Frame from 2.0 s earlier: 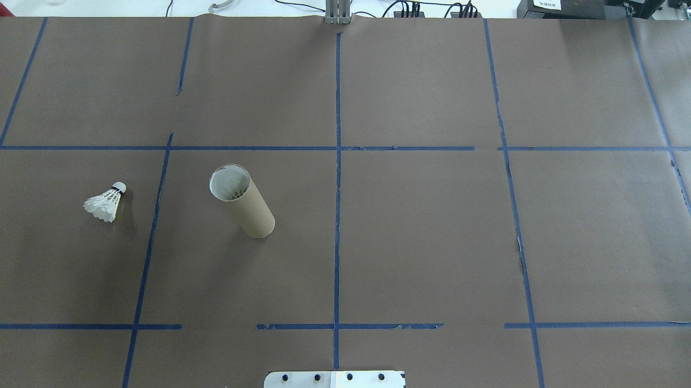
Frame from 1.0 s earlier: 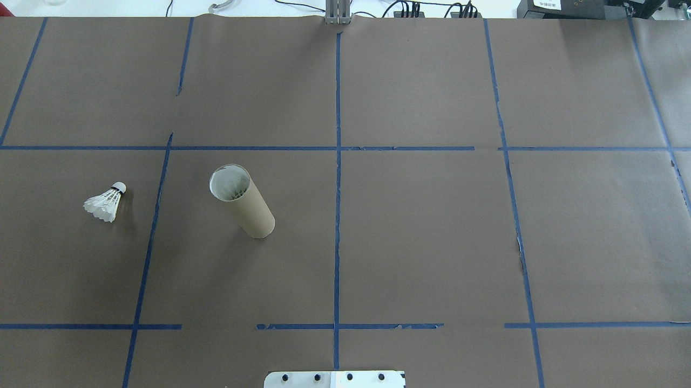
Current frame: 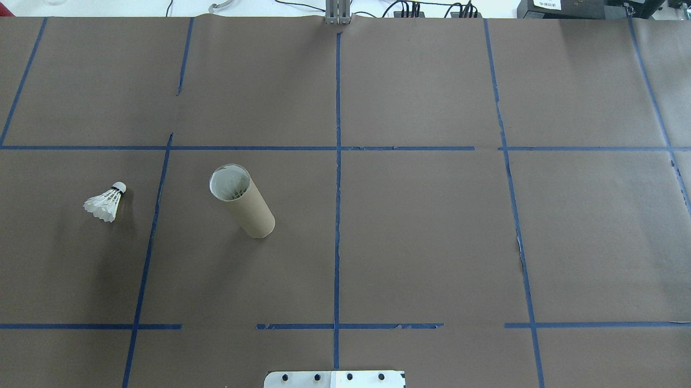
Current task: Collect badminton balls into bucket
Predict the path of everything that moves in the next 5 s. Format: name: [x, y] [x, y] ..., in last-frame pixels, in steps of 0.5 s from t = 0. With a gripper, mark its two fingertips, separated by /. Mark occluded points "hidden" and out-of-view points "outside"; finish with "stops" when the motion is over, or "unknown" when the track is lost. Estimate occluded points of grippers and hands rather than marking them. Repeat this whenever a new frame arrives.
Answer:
white feather shuttlecock: [105, 203] [105, 203] [105, 203] [105, 203] [105, 203] [105, 201] [98, 198] [84, 188] [76, 153] [126, 133] [151, 140]
black two-finger gripper: outside outside [36, 170]/[19, 206] [89, 186]/[77, 224] [102, 185]/[91, 223] [103, 193]/[98, 204] [95, 192]/[92, 196] [83, 182]/[81, 186] [84, 147]/[78, 149] [144, 127]/[135, 127] [186, 142]/[177, 142]

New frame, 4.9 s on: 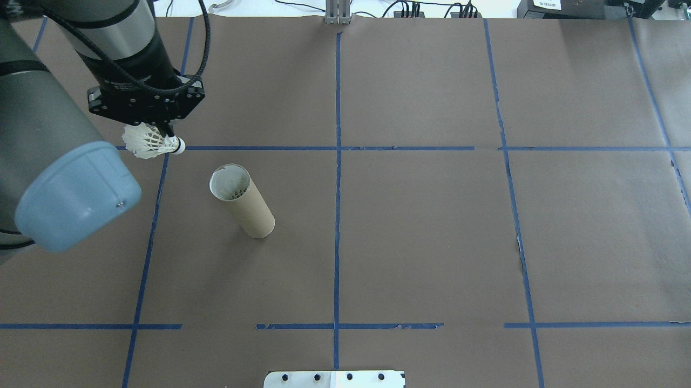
white feather shuttlecock: [151, 140] hidden hidden hidden [229, 181] stops
black two-finger gripper: [173, 135]/[164, 135] [218, 161]/[210, 161] [227, 168]/[219, 168] [233, 171]/[226, 171] [252, 165]/[202, 168] [236, 126]/[171, 131] [143, 81]/[87, 78] [38, 52]/[0, 45] outside outside outside

